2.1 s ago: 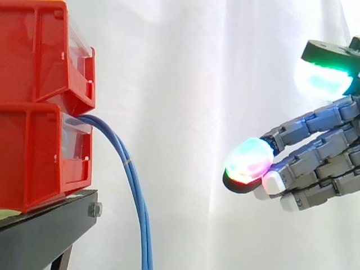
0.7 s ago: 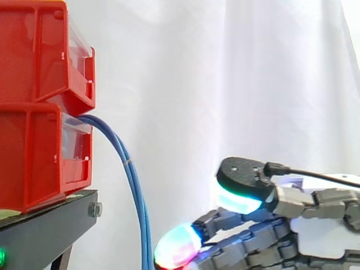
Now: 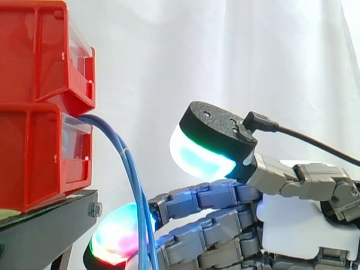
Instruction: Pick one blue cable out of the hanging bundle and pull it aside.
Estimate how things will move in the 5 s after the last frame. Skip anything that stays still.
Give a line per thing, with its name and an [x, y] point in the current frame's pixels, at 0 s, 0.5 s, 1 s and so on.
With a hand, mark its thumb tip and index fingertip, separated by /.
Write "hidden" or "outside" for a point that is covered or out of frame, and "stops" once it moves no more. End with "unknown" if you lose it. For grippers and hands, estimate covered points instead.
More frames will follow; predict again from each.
blue cable: [134, 171] [143, 171] [143, 171] [151, 169] [155, 170] [174, 159] [176, 157] [179, 155] [187, 152] [192, 146] [190, 143]
tied bundle of blue cables: [132, 173] [140, 171] [141, 171] [150, 170] [152, 170] [165, 156] [170, 158] [175, 158] [182, 154] [190, 151] [191, 150]
five-fingered robot hand: [188, 157]/[112, 234] [190, 150]/[117, 227] [175, 144]/[120, 217] [163, 126]/[118, 180] [160, 148]/[119, 178] [170, 115]/[129, 155] [167, 129]/[138, 156] [165, 135]/[146, 155] [165, 117]/[154, 151] [166, 123]/[160, 147] [165, 121]/[160, 145]

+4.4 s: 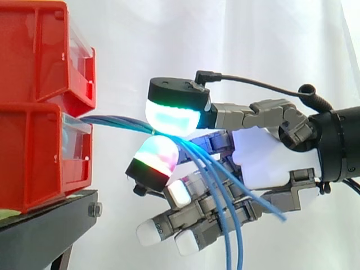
blue cable: [192, 146] [191, 144] [189, 142] [187, 141] [186, 145] [186, 144] [186, 146] [183, 150] [183, 152] [187, 143] [186, 147]
tied bundle of blue cables: [190, 151] [191, 150] [191, 149] [189, 150] [184, 153] [183, 153] [182, 154] [182, 154] [181, 155] [190, 152] [187, 153]
five-fingered robot hand: [166, 124]/[160, 147] [165, 122]/[160, 146] [165, 120]/[160, 144] [167, 120]/[161, 144] [172, 124]/[162, 147] [176, 130]/[159, 146] [177, 138]/[156, 148] [173, 123]/[157, 153] [169, 126]/[159, 156] [174, 125]/[161, 147] [175, 118]/[165, 154]

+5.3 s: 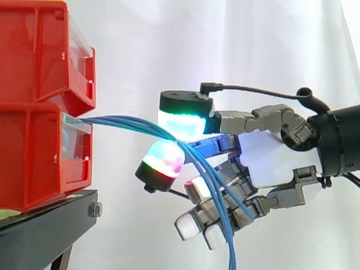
blue cable: [183, 145] [188, 137] [180, 142] [180, 142] [180, 143] [180, 143] [182, 145] [187, 148] [189, 141] [190, 136] [191, 135]
tied bundle of blue cables: [189, 154] [195, 147] [196, 159] [196, 157] [197, 156] [197, 154] [198, 155] [207, 159] [219, 155] [221, 155] [224, 150]
five-fingered robot hand: [177, 129]/[168, 152] [185, 122]/[170, 142] [200, 146]/[176, 157] [196, 142]/[176, 157] [193, 139]/[176, 158] [190, 135]/[177, 158] [193, 129]/[175, 158] [202, 138]/[186, 164] [214, 138]/[196, 158] [232, 145]/[200, 151] [216, 128]/[201, 151]

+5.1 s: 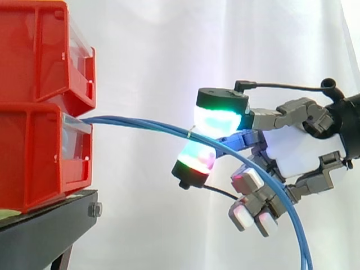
blue cable: [191, 134] [191, 134] [191, 128] [203, 136] [215, 145] [213, 141] [206, 131] [203, 124] stops
tied bundle of blue cables: [225, 149] [228, 148] [231, 141] [205, 152] [180, 163] [155, 172] [145, 174] stops
five-fingered robot hand: [213, 125]/[201, 151] [214, 130]/[201, 152] [218, 123]/[205, 145] [245, 133]/[232, 155] [272, 143]/[259, 165] [276, 125]/[262, 146] [269, 105]/[253, 125] [265, 96]/[249, 116] stops

